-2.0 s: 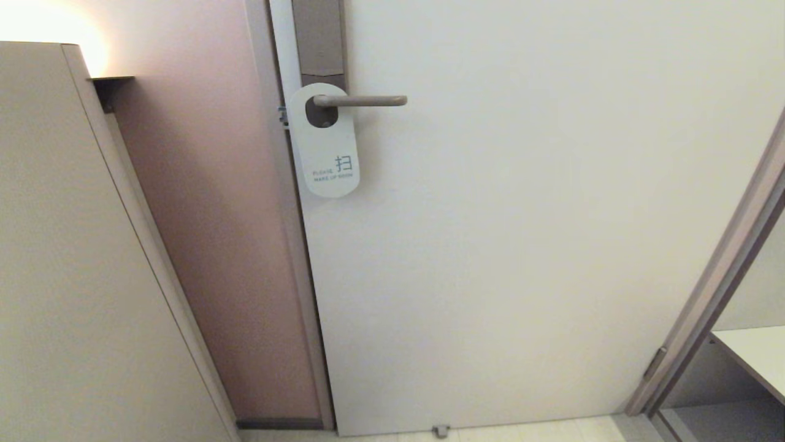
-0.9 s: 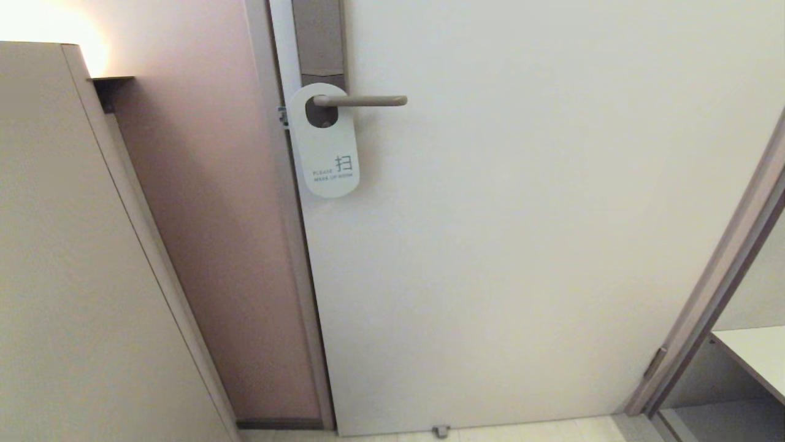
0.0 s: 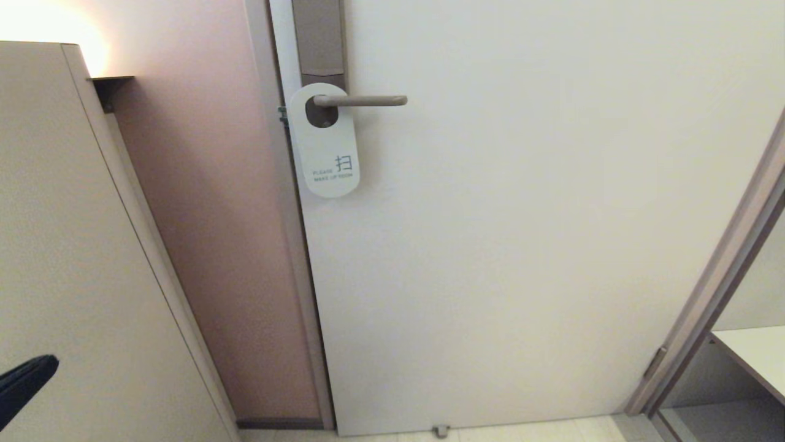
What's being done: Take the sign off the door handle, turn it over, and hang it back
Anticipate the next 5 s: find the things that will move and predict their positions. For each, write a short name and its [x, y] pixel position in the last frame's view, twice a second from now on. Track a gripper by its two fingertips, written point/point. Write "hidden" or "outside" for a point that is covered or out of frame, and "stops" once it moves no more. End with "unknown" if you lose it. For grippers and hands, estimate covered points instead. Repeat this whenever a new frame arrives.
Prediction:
robot's left gripper: [50, 361]/[52, 362] [157, 247]/[158, 247] [204, 209]/[205, 209] [235, 204]/[236, 204] [245, 204]/[255, 205] [247, 190]/[273, 194] [267, 183]/[294, 189] [294, 178]/[322, 187] [301, 174]/[329, 183] [309, 168]/[336, 175] [319, 165]/[344, 173]

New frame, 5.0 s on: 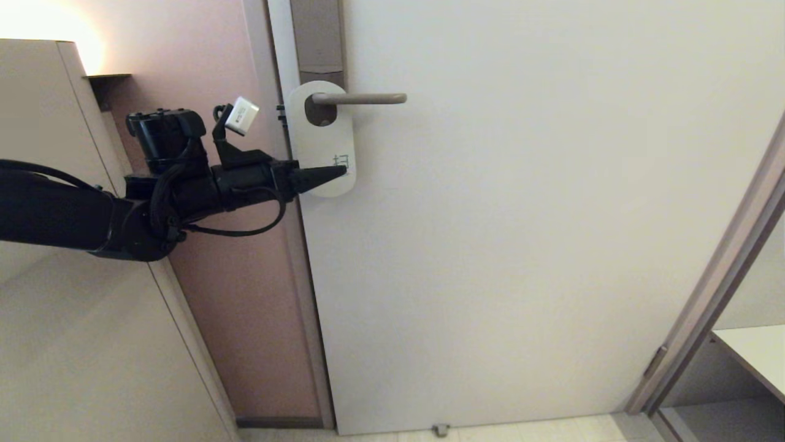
robot's left gripper: [319, 165]/[344, 173] [327, 159]/[352, 167] [333, 157]/[358, 165] [338, 158]/[363, 166] [342, 158]/[367, 167] [343, 156]/[368, 165] [346, 154]/[372, 165] [347, 151]/[366, 159] [353, 154]/[354, 154] [352, 149]/[352, 150] [357, 147]/[358, 147]

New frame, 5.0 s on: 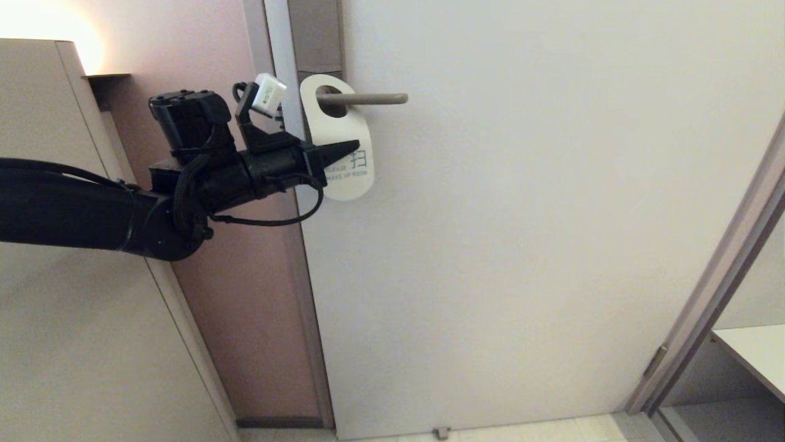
white door hanger sign: [337, 138] [344, 144] [351, 144] [358, 139] [364, 134] [369, 137] [378, 134] [388, 132] [396, 133] [410, 133] [438, 137]
robot's left gripper: [357, 147]/[358, 147] [360, 157]/[362, 157] [364, 158]/[365, 158] [366, 152]/[367, 153] [372, 148]/[373, 148] [375, 150]/[376, 150] [381, 148]/[383, 148] [397, 145]/[398, 145] [401, 148]/[403, 148] [415, 148]/[416, 148] [441, 153]/[443, 153]

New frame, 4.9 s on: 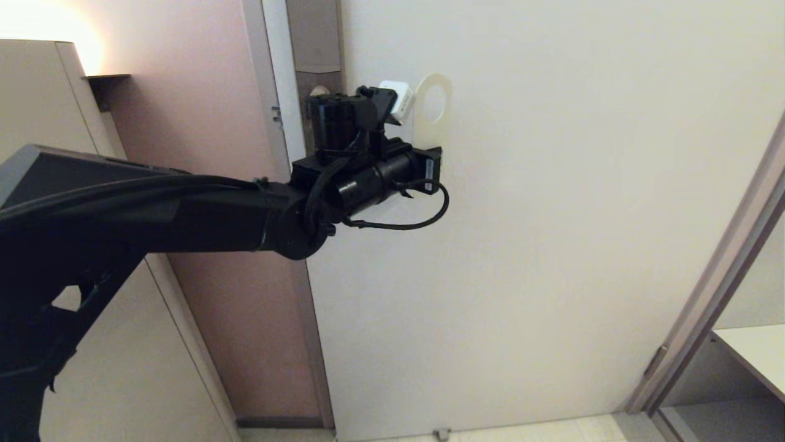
white door hanger sign: [429, 135] [460, 141] [491, 126] [479, 148] [478, 158] [480, 167] [479, 170] [486, 173] [498, 166] [504, 166] [504, 174]
robot's left gripper: [435, 152]/[436, 152] [467, 166]/[469, 166] [501, 155]/[503, 155] [490, 178]/[492, 179] [483, 184]/[485, 185] [493, 200]/[495, 201] [491, 202]/[492, 203] [499, 206]/[500, 207] [513, 204]/[514, 205] [523, 202]/[525, 203] [522, 207]/[523, 207]
robot's right gripper: outside outside outside outside outside outside outside outside [703, 316]/[703, 315] [631, 267]/[631, 266] [607, 264]/[607, 264]

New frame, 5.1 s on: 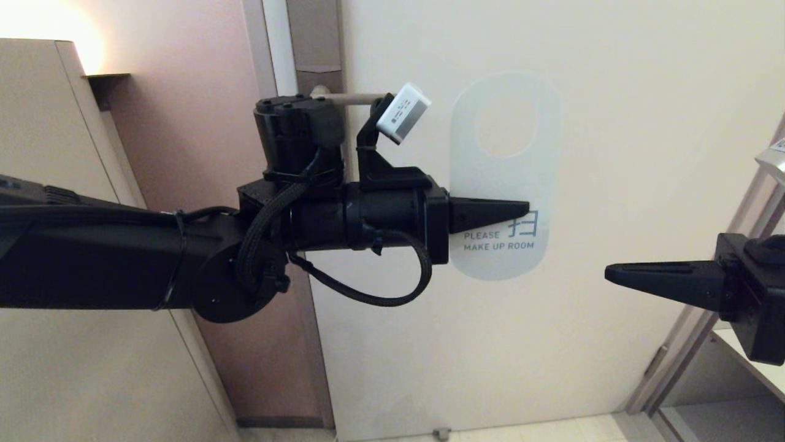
white door hanger sign: [504, 177] [500, 181] [497, 178] [495, 170] [491, 168] [486, 164] [492, 171] [485, 174] [497, 166] stops
robot's left gripper: [520, 212]/[522, 212] [518, 216]/[519, 217] [516, 213]/[517, 214] [517, 205]/[518, 206] [512, 205]/[513, 206] [512, 196]/[513, 196] [516, 205]/[518, 206] [514, 208]/[515, 209] [527, 199]/[528, 199] stops
robot's right gripper: [605, 267]/[605, 265] [601, 284]/[604, 253] [592, 300]/[596, 253] [559, 292]/[563, 239] [525, 288]/[534, 234] [505, 284]/[513, 222] [503, 287]/[512, 220] [500, 299]/[507, 227] [505, 297]/[511, 222] [499, 294]/[506, 219] [498, 299]/[505, 223]

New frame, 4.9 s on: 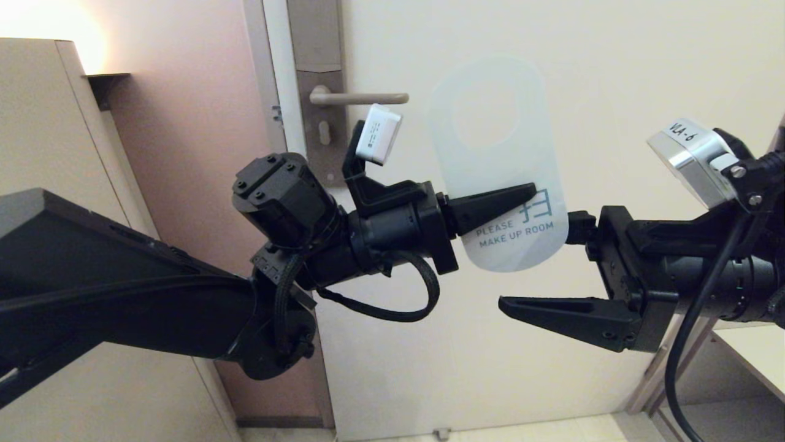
white door hanger sign: [499, 165] [506, 170] [505, 179] [505, 180] [509, 180] [514, 186] [518, 192] stops
robot's left gripper: [530, 196]/[531, 196] [538, 199]/[540, 200] [535, 208]/[536, 209] [536, 211]/[538, 211] [539, 210]/[541, 211] [548, 218]/[550, 219] [550, 223]/[552, 224] [551, 236]/[553, 237] [551, 237]/[553, 238] [534, 233]/[568, 252] [486, 236]/[525, 262]
robot's right gripper: [498, 298]/[505, 223] [500, 300]/[507, 224] [505, 317]/[512, 242] [509, 309]/[516, 237] [510, 299]/[517, 228] [513, 298]/[520, 226] [517, 282]/[520, 242] [522, 266]/[522, 264] stops

